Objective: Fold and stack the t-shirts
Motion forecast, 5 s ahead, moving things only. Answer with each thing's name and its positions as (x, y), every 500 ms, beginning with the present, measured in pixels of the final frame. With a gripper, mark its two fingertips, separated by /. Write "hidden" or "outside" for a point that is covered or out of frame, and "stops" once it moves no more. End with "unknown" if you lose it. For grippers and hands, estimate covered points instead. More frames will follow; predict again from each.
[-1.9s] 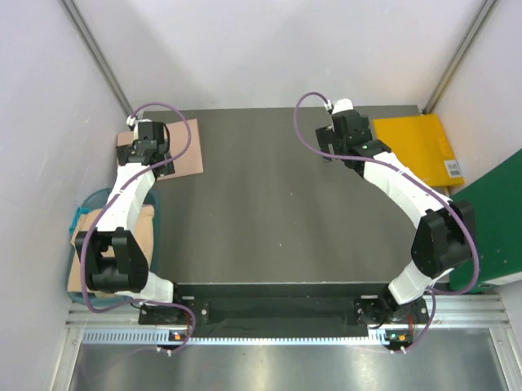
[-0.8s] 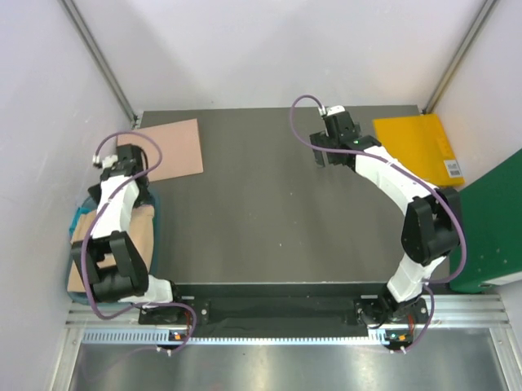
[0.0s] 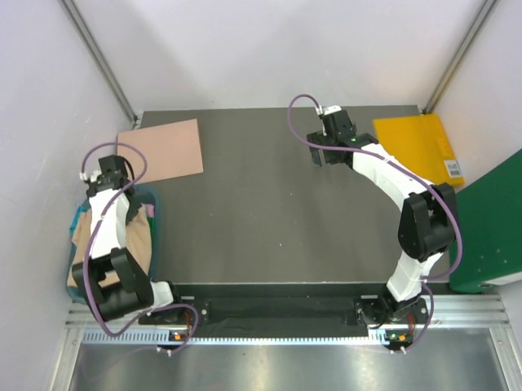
beige t-shirt: (110, 246) (119, 212) (174, 162) (241, 179) (253, 196) (249, 195) (249, 195) (249, 195) (249, 196) (249, 182) (269, 139)
robot's left gripper: (127, 222)/(127, 222) (107, 179)/(107, 179) (190, 141)/(190, 141) (274, 150)/(274, 150) (203, 197)/(220, 185) (234, 142)/(259, 139) (241, 163)/(259, 164) (246, 165)/(268, 167) (252, 168)/(265, 170) (253, 156)/(253, 156) (298, 90)/(298, 90)
robot's right gripper: (319, 160)/(346, 152) (315, 163)/(342, 156) (316, 164)/(342, 158) (360, 155)/(387, 158) (346, 161)/(374, 163) (332, 167)/(358, 169) (330, 175)/(356, 178) (329, 175)/(355, 177) (329, 177)/(354, 179) (329, 179)/(354, 182) (331, 175)/(356, 178)

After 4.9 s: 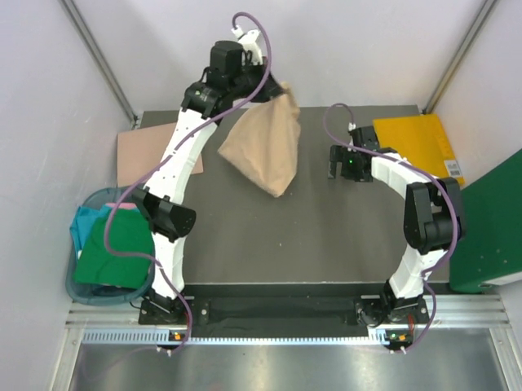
beige t-shirt: (264, 141) (310, 126) (234, 126) (291, 148) (285, 164) (262, 193) (256, 205) (255, 204) (254, 204) (257, 203) (274, 200)
robot's left gripper: (283, 92)/(283, 92) (280, 61)/(280, 61) (206, 16)/(206, 16) (331, 69)/(331, 69) (245, 32)/(245, 32) (211, 168)/(211, 168) (191, 192)/(191, 192) (191, 197)/(191, 197) (191, 196)/(191, 196) (188, 194)/(188, 194) (174, 201)/(174, 201)
robot's right gripper: (330, 176)/(355, 179) (351, 172)/(375, 179) (355, 165)/(380, 172) (371, 162)/(396, 171) (370, 171)/(395, 180) (343, 169)/(369, 172) (313, 182)/(337, 181) (312, 188)/(334, 188) (310, 198)/(318, 199) (319, 194)/(319, 194) (376, 143)/(376, 143)

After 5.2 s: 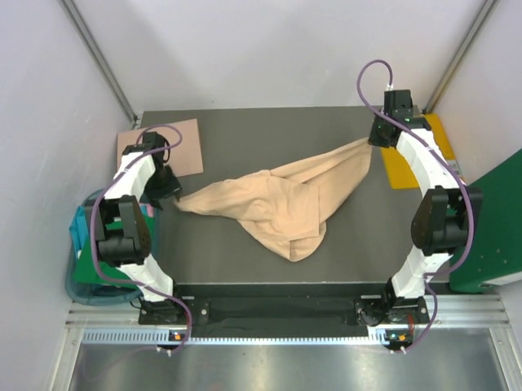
beige t-shirt: (285, 198) (288, 200) (288, 200) (288, 201) (286, 203) (284, 209) (278, 212) (277, 213) (277, 213) (277, 212) (274, 182)
robot's left gripper: (162, 208)/(176, 202) (203, 166)/(228, 160) (228, 175)/(248, 173) (249, 190)/(249, 190) (230, 189)/(230, 189) (201, 237)/(213, 237) (214, 185)/(242, 186) (239, 173)/(263, 173) (254, 179)/(275, 179) (254, 173)/(254, 173) (199, 102)/(199, 102)
robot's right gripper: (374, 142)/(374, 142) (373, 150)/(373, 150) (371, 151)/(371, 151) (370, 152)/(370, 152) (369, 155)/(369, 155) (366, 152)/(366, 152) (365, 154)/(365, 154) (364, 165)/(364, 165) (363, 166)/(363, 166) (363, 167)/(363, 167) (368, 135)/(368, 135)

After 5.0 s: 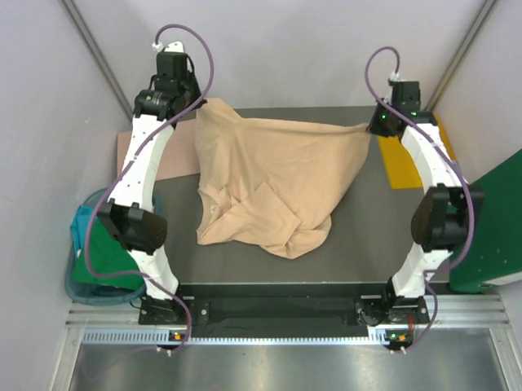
beige t-shirt: (273, 179) (263, 139) (269, 164) (278, 208) (281, 207) (283, 210) (284, 224) (287, 228) stops
robot's left gripper: (198, 99)/(198, 99) (144, 78)/(144, 78) (92, 112)/(92, 112) (198, 108)/(198, 108) (214, 118)/(214, 118) (209, 137)/(209, 137) (212, 192)/(212, 192) (215, 232)/(215, 232) (208, 233)/(237, 231) (224, 226)/(236, 226) (221, 229)/(221, 229)
robot's right gripper: (369, 130)/(369, 130) (419, 91)/(419, 91) (463, 146)/(463, 146) (387, 141)/(387, 141) (363, 132)/(363, 132) (365, 143)/(365, 143) (363, 174)/(363, 174) (362, 185)/(362, 185) (357, 183)/(384, 185) (359, 171)/(386, 174) (357, 172)/(383, 174)

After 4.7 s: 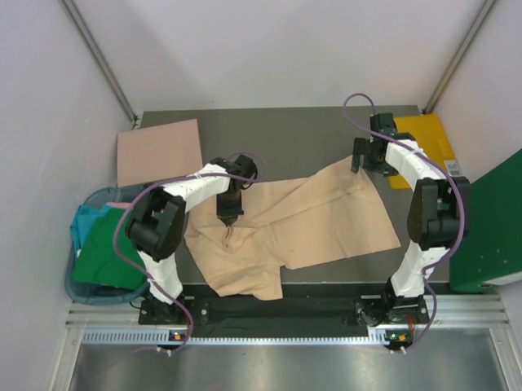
beige t-shirt: (287, 228) (287, 228) (287, 228) (286, 227) (287, 225) (290, 222) (291, 221) (292, 221) (287, 213) (282, 191) (281, 186)
robot's left gripper: (228, 225)/(228, 225) (206, 241)/(217, 238) (188, 225)/(217, 218) (183, 208)/(205, 202) (206, 180)/(206, 180) (214, 149)/(222, 146) (192, 185)/(213, 177) (195, 199)/(210, 194) (210, 174)/(210, 174) (206, 138)/(221, 132) (183, 158)/(207, 147)
robot's right gripper: (358, 172)/(385, 174) (355, 171)/(381, 174) (353, 174)/(378, 177) (351, 172)/(373, 174) (360, 169)/(360, 169) (366, 162)/(366, 162) (366, 165)/(366, 165) (366, 165)/(366, 165) (367, 165)/(367, 165) (367, 155)/(369, 156) (374, 151)/(403, 158)

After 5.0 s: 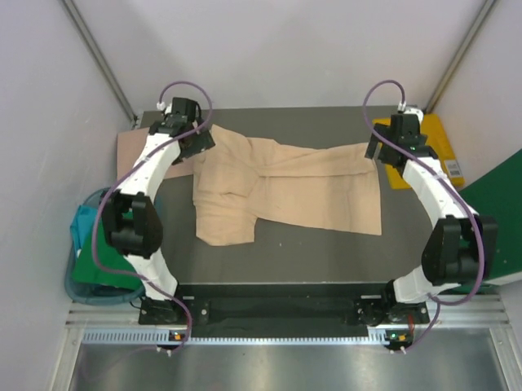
beige t-shirt: (281, 186) (281, 186) (281, 186) (281, 186) (281, 186) (281, 180) (281, 175) (282, 170) stops
robot's left gripper: (183, 161)/(207, 149) (187, 224)/(212, 212) (199, 238)/(215, 229) (210, 234)/(210, 234) (208, 237)/(208, 237) (202, 207)/(202, 207) (209, 175)/(209, 175) (217, 150)/(217, 150) (227, 147)/(227, 147) (216, 143)/(229, 127) (228, 165)/(240, 153)
robot's right gripper: (374, 153)/(403, 160) (371, 215)/(395, 228) (365, 205)/(381, 216) (358, 216)/(375, 229) (362, 230)/(362, 230) (369, 233)/(369, 233) (371, 205)/(371, 205) (369, 188)/(370, 189) (359, 177)/(381, 190) (359, 184)/(381, 197) (358, 184)/(381, 196)

